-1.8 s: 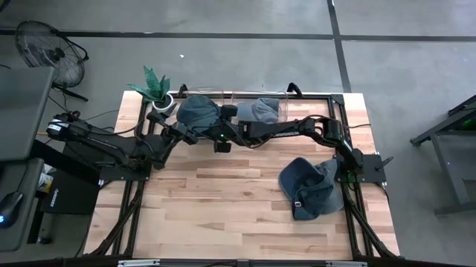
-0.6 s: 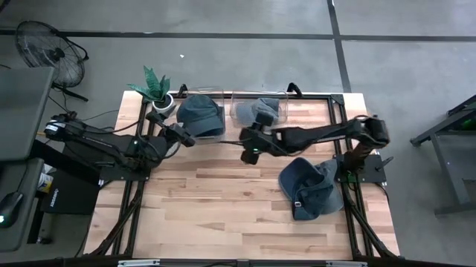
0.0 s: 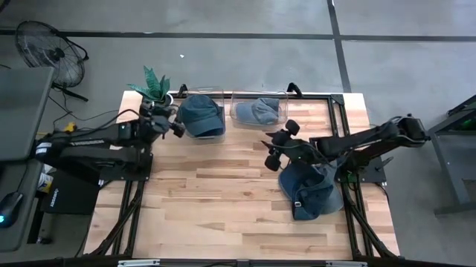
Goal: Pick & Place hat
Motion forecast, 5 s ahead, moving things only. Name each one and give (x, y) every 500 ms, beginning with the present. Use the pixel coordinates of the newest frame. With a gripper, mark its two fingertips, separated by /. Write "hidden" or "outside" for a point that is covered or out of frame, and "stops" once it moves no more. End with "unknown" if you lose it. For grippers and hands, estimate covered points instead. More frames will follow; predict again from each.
robot's left gripper: (168, 104)/(181, 111) (168, 107)/(178, 111) (175, 108)/(184, 111) (179, 108)/(187, 112) (183, 109)/(186, 110) (186, 107)/(186, 107) (195, 103)/(195, 103) (202, 106)/(202, 106) (199, 105)/(199, 105) (198, 106)/(198, 106) (202, 113)/(202, 113)

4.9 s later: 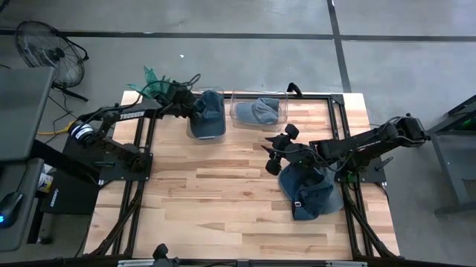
robot's left gripper: (202, 112)/(202, 112) (203, 112)/(204, 112) (201, 106)/(207, 113) (197, 101)/(204, 110) (203, 108)/(208, 117) (215, 127)/(216, 138) (224, 140)/(223, 153) (228, 144)/(227, 158) stops
robot's right gripper: (260, 146)/(264, 139) (260, 146)/(264, 140) (260, 146)/(264, 140) (260, 146)/(264, 140) (264, 145)/(267, 139) (282, 146)/(287, 141) (304, 165)/(308, 160) (310, 168)/(315, 164) (310, 170)/(315, 165) (310, 171)/(315, 166) (309, 176)/(314, 172)

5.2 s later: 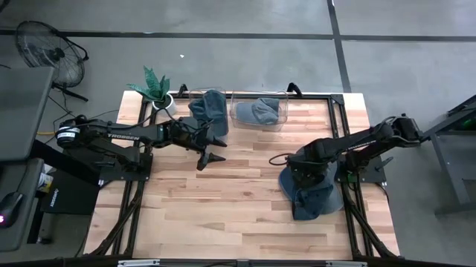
dark blue cap with buckle: (306, 189) (294, 177) (282, 165) (270, 154) (258, 141) (259, 133) (256, 132) (250, 133) (245, 133) (241, 134) (238, 135)
robot's left gripper: (227, 147)/(225, 160) (223, 143)/(223, 156) (208, 138)/(208, 151) (205, 137)/(206, 150) (208, 133)/(210, 145) (212, 131)/(214, 141) (220, 134)/(222, 143) (219, 129)/(219, 144) (220, 128)/(220, 143) (220, 133)/(220, 136) (220, 133)/(220, 133)
robot's right gripper: (310, 176)/(314, 172) (310, 171)/(310, 170) (295, 163)/(295, 163) (276, 144)/(277, 143) (259, 137)/(259, 137) (259, 133)/(259, 133) (259, 133)/(259, 133) (252, 132)/(252, 132) (246, 130)/(246, 130) (242, 132)/(242, 131) (241, 135)/(242, 131)

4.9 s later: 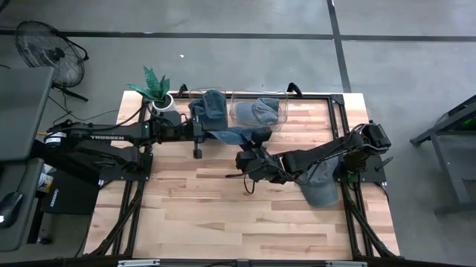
dark blue cap with buckle: (239, 136) (234, 130) (222, 117) (211, 105) (207, 100) (207, 102) (208, 105) (208, 109) stops
robot's left gripper: (220, 133)/(220, 133) (217, 129)/(217, 130) (202, 118)/(202, 118) (189, 104)/(189, 104) (193, 107)/(193, 107) (197, 112)/(197, 112) (198, 120)/(198, 120) (198, 120)/(198, 120) (198, 117)/(202, 122) (196, 118)/(200, 127) (194, 112)/(199, 121)
robot's right gripper: (241, 133)/(242, 132) (249, 132)/(254, 125) (268, 126)/(277, 120) (261, 146)/(268, 139) (263, 155)/(269, 148) (261, 161)/(267, 154) stops

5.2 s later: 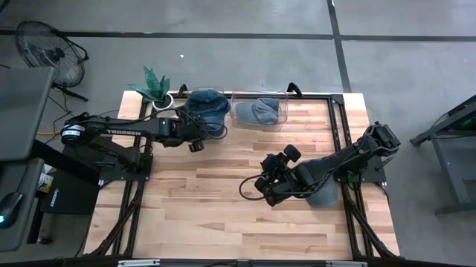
robot's left gripper: (197, 117)/(200, 127) (197, 116)/(200, 126) (197, 116)/(200, 126) (197, 116)/(200, 126) (197, 116)/(200, 126) (197, 116)/(200, 126) (197, 117)/(200, 127) (198, 115)/(200, 126) (196, 116)/(199, 127) (192, 110)/(197, 120) (185, 109)/(191, 119)
robot's right gripper: (261, 162)/(267, 156) (247, 162)/(252, 154) (221, 145)/(223, 138) (215, 138)/(215, 133) (213, 135)/(213, 134) (214, 130)/(214, 130) (213, 130)/(213, 130) (214, 128)/(214, 128) (215, 128)/(215, 128) (213, 134)/(213, 134) (212, 143)/(212, 143)

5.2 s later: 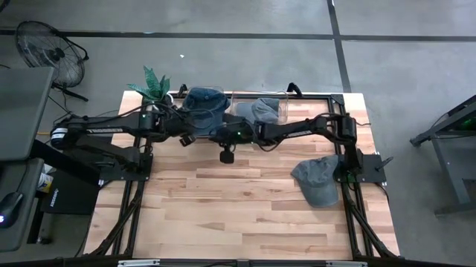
robot's left gripper: (183, 110)/(189, 120) (179, 113)/(186, 122) (183, 115)/(189, 125) (184, 117)/(189, 127) (184, 117)/(189, 127) (183, 118)/(189, 127) (181, 120)/(186, 130) (182, 121)/(187, 131) (182, 124)/(187, 133) stops
robot's right gripper: (209, 139)/(209, 139) (214, 120)/(214, 120) (211, 121)/(211, 121) (206, 127)/(206, 127) (205, 126)/(205, 126) (209, 120)/(209, 120) (237, 122)/(237, 122) (229, 106)/(229, 106) (225, 99)/(225, 99) (212, 102)/(212, 102) (208, 105)/(208, 105)

